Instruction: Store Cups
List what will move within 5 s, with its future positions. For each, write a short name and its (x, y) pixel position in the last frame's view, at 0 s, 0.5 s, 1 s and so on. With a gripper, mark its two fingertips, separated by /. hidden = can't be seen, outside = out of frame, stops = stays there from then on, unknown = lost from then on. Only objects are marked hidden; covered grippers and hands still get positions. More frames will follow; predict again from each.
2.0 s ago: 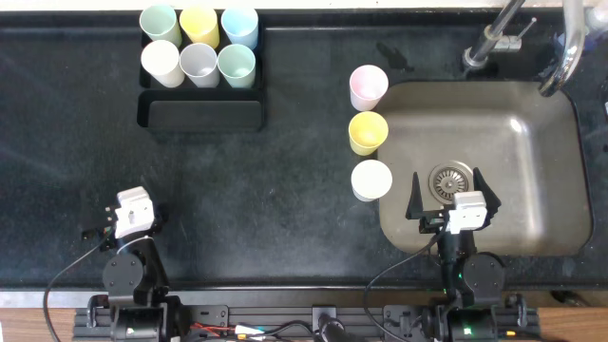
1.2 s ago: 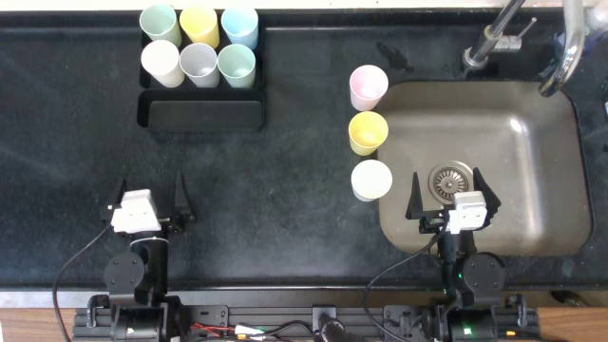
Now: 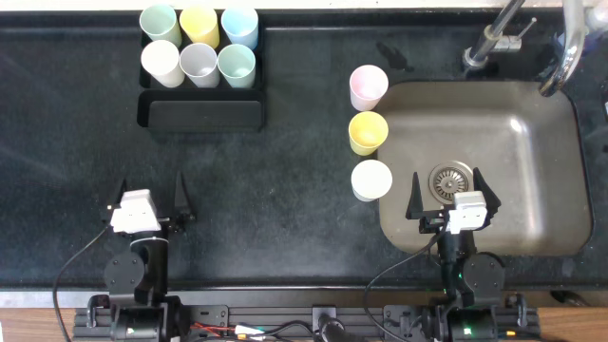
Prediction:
pink cup: (369, 87) (369, 87) (369, 87) (369, 87) (369, 87) (369, 87) (369, 87) (369, 87) (367, 86) (361, 81) (357, 80)
robot's left gripper: (125, 180)/(178, 174) (125, 180)/(178, 174) (130, 179)/(181, 174) (139, 111)/(192, 113) (232, 40)/(284, 46) (301, 59)/(350, 59) (311, 75)/(358, 72) (317, 76)/(362, 73) (322, 82)/(357, 79) (338, 80)/(348, 79) (343, 82)/(344, 82)

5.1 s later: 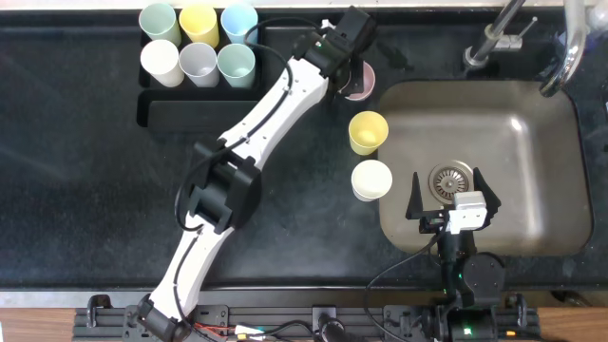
pink cup: (356, 80) (302, 45) (179, 77) (145, 90) (154, 98) (155, 100) (157, 103) (155, 105) (150, 105) stops
robot's left gripper: (340, 85)/(342, 84) (269, 49)/(270, 48) (150, 83)/(152, 82) (131, 98)/(132, 97) (133, 107)/(135, 106) (140, 116)/(141, 116) (142, 114)/(144, 113) (138, 117)/(155, 113) (126, 104)/(158, 93) (140, 88)/(178, 76) (254, 85)/(294, 79)

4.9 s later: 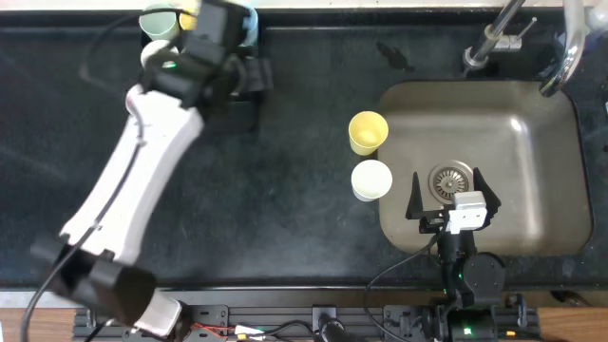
yellow cup: (368, 133) (368, 133) (368, 133) (368, 133) (365, 127) (319, 115) (219, 79) (179, 92) (183, 97) (186, 99) (190, 101)
robot's left gripper: (227, 74)/(268, 66) (302, 114)/(342, 110) (321, 135)/(360, 133) (333, 132)/(360, 130) (348, 129)/(349, 129) (315, 110)/(316, 110) (208, 97)/(209, 95) (178, 123)/(178, 121) (187, 117)/(187, 116) (189, 118)/(189, 117) (193, 119)/(193, 117)

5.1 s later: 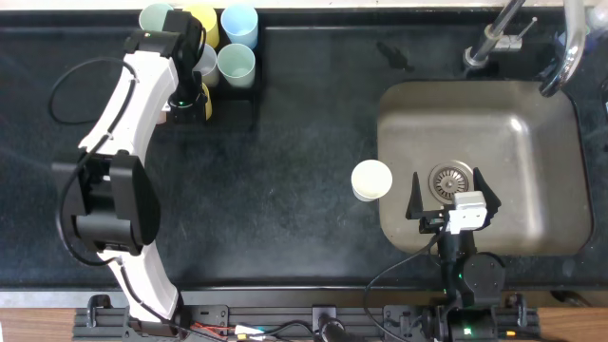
robot's left gripper: (193, 119)/(193, 118) (193, 124)/(193, 112) (185, 128)/(183, 96) (109, 8)/outside (110, 73)/(167, 67) (116, 150)/(176, 154) (145, 168)/(197, 173) (152, 174)/(202, 179) stops

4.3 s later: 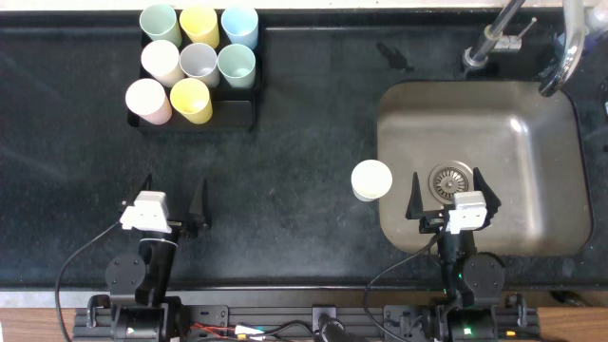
white cup: (371, 181) (371, 181) (371, 181) (371, 181) (371, 181) (371, 181) (371, 181) (372, 180) (367, 172) (340, 136) (314, 101)
robot's right gripper: (417, 173)/(473, 168) (417, 173)/(473, 168) (412, 176)/(464, 172) (412, 194)/(467, 186) (390, 183)/(437, 179) (388, 178)/(433, 175) (385, 179)/(429, 172) (383, 181)/(423, 171) (387, 176)/(408, 170) (392, 172)/(392, 172) (367, 104)/(367, 104)

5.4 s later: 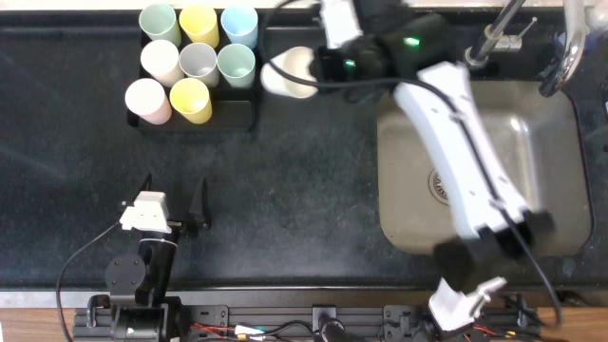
white cup: (293, 73) (253, 96) (230, 106) (233, 99) (240, 102) (240, 103) (235, 103) (230, 106) stops
robot's right gripper: (306, 73)/(307, 73) (249, 103)/(249, 103) (253, 104)/(253, 104) (255, 107)/(256, 107) (263, 108)/(264, 108) (262, 107)/(264, 107) (258, 103)/(264, 103) (251, 103)/(267, 102) (256, 104)/(299, 91) (360, 63)/(415, 49) (434, 109)/(495, 105)

